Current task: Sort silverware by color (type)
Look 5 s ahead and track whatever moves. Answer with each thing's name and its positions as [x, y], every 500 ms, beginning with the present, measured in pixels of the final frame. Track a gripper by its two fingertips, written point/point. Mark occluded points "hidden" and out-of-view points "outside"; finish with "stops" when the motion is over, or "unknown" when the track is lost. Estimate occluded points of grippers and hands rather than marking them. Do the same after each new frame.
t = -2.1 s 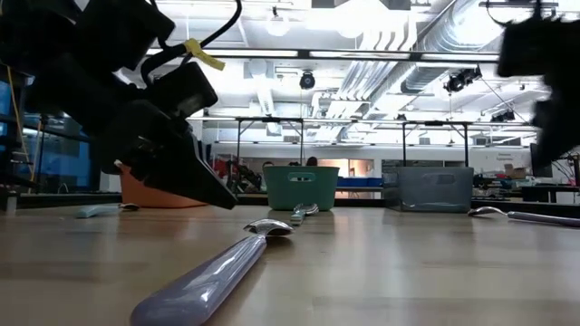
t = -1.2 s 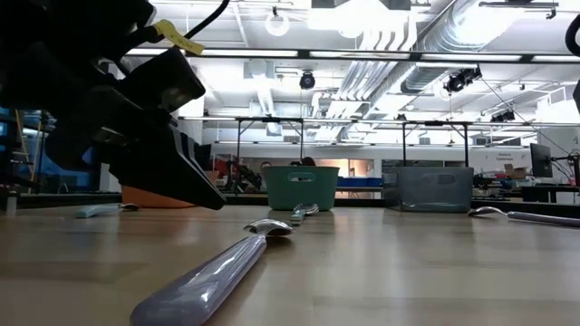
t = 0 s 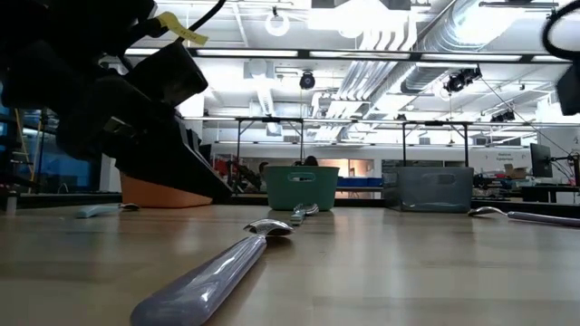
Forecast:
robot's left gripper: [230, 196]/[229, 196] [232, 194]/[230, 194] [232, 194]/[231, 194] [232, 194]/[231, 194] [230, 194]/[229, 194] [233, 191]/[232, 191] [236, 181]/[236, 181] [177, 145]/[176, 144] [126, 176]/[129, 177] [116, 196]/[120, 201] [109, 202]/[112, 208]
robot's right gripper: outside [484, 128]/[484, 128] [413, 102]/[413, 102] [412, 93]/[412, 93] [415, 136]/[415, 136] [400, 143]/[400, 143] [379, 109]/[379, 109] [394, 114]/[394, 114] stops

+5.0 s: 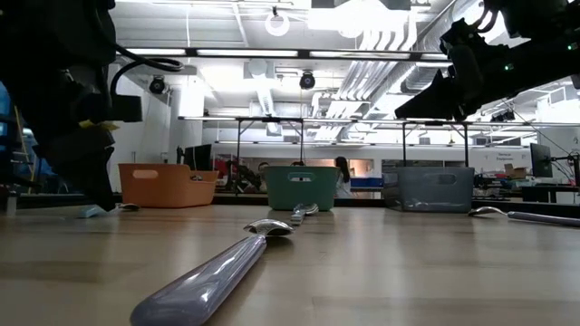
mint-handled spoon: [303, 214] [303, 214] [303, 214] [303, 214] [303, 214] [302, 214] [293, 214] [275, 214] [266, 127] [284, 138] [287, 148]
robot's left gripper: [109, 202]/[112, 208] [112, 206]/[115, 211] [194, 164]/[191, 158] [240, 159]/[243, 155] [285, 179]/[292, 174] [302, 203]/[316, 199] [289, 222]/[300, 224] [279, 212]/[279, 212] [285, 124]/[286, 124] [301, 132]/[301, 132] [306, 157]/[306, 157]
robot's right gripper: [395, 112]/[395, 112] [395, 112]/[395, 112] [395, 112]/[395, 112] [393, 106]/[393, 106] [388, 101]/[390, 104] [383, 100]/[389, 103] stops

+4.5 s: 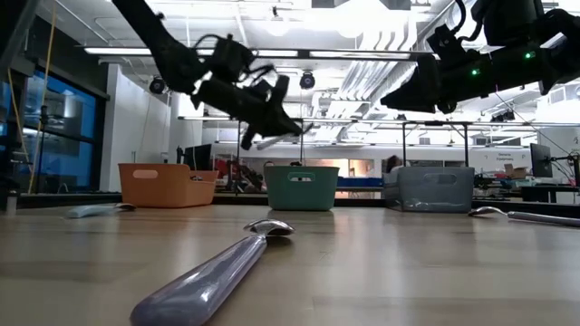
mint-handled spoon: [284, 138] [287, 148] [290, 159] hidden hidden hidden hidden hidden hidden hidden hidden
robot's left gripper: [301, 132]/[301, 132] [306, 157]/[306, 157] [304, 159]/[305, 158] [302, 160]/[303, 159] [302, 157]/[303, 155] [275, 136]/[275, 136] [210, 135]/[210, 135] [197, 153]/[197, 153] [190, 133]/[190, 133] [212, 87]/[211, 86] [244, 179]/[212, 188]
robot's right gripper: [381, 102]/[386, 105] [381, 103]/[386, 106] [381, 104]/[386, 107] [381, 104]/[387, 107] [381, 105]/[387, 108] [384, 111]/[386, 112] [386, 115]/[386, 115] [385, 116]/[385, 116] [400, 128]/[400, 129] [377, 127]/[379, 130] [380, 141]/[380, 142]

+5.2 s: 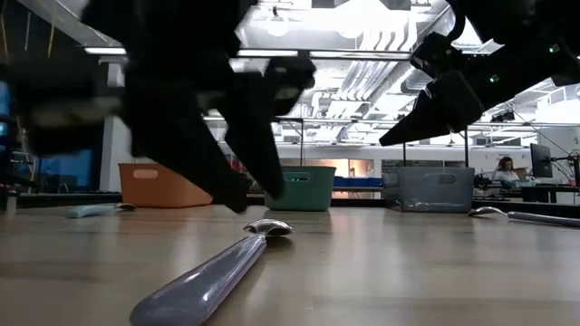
purple-handled spoon: [214, 275] [292, 267] [278, 236] [239, 162] [198, 124] [190, 144] [184, 170] hidden hidden hidden hidden
robot's left gripper: [279, 196]/[250, 208] [275, 234]/[257, 242] [231, 237]/[229, 237] [201, 180]/[200, 181] [175, 126]/[175, 126] [172, 150]/[172, 150] [164, 176]/[164, 176] [157, 180]/[161, 180] [184, 123]/[186, 122] [196, 113]/[197, 113] [188, 125]/[188, 125]
robot's right gripper: [380, 142]/[381, 142] [381, 142]/[381, 142] [381, 143]/[381, 143] [382, 145]/[382, 145] [381, 144]/[381, 143] [381, 143]/[381, 143] [381, 143]/[381, 143] [381, 143]/[381, 143] [381, 143]/[381, 143] [380, 142]/[381, 143] [415, 168]/[416, 170]

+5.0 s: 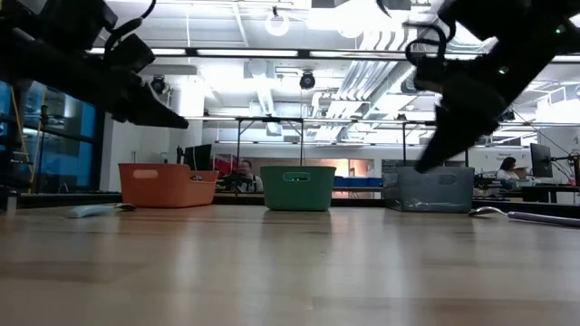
purple-handled spoon: [529, 216] [529, 216] [529, 216] [489, 212] [454, 213] [420, 215] [396, 209] [375, 206] [362, 213] [343, 216] [301, 183]
robot's left gripper: [188, 125]/[188, 125] [180, 137]/[179, 137] [180, 138]/[179, 138] [175, 139]/[175, 138] [177, 118]/[174, 114] [175, 119]/[171, 113] [174, 122]/[170, 116] [176, 118]/[172, 111] [174, 125]/[167, 114] [178, 136]/[171, 127] [181, 131]/[174, 121]
robot's right gripper: [415, 168]/[416, 170] [495, 196]/[503, 193] [498, 219]/[509, 217] [456, 210]/[456, 210] [380, 142]/[380, 143] [401, 194]/[408, 198] [389, 221]/[396, 220] [343, 189]/[343, 189] [341, 191]/[344, 192] [319, 222]/[322, 221] [269, 179]/[269, 179]

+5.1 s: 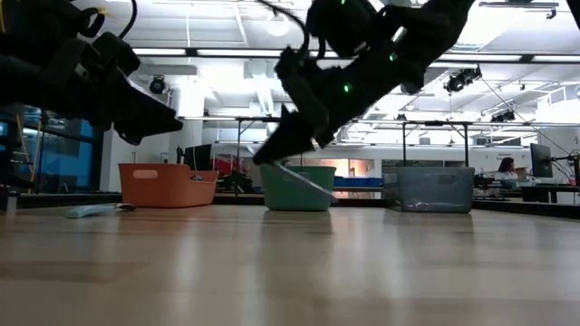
purple-handled spoon: [290, 172] [234, 71] [230, 43] [230, 41] [231, 42] [228, 62] [212, 103] [189, 151] hidden hidden hidden
robot's left gripper: [182, 125]/[175, 115] [197, 94]/[190, 84] [246, 65]/[242, 53] [250, 55]/[249, 50] [250, 53]/[249, 51] [248, 74]/[248, 72] [190, 120]/[192, 120] [181, 159]/[184, 159] [166, 190]/[170, 190] [181, 144]/[185, 143] [175, 107]/[176, 106]
robot's right gripper: [257, 161]/[257, 161] [220, 50]/[220, 50] [219, 17]/[219, 17] [219, 12]/[219, 12] [219, 15]/[221, 18] [251, 16]/[258, 22] [328, 77]/[329, 76] [356, 130]/[356, 130] stops

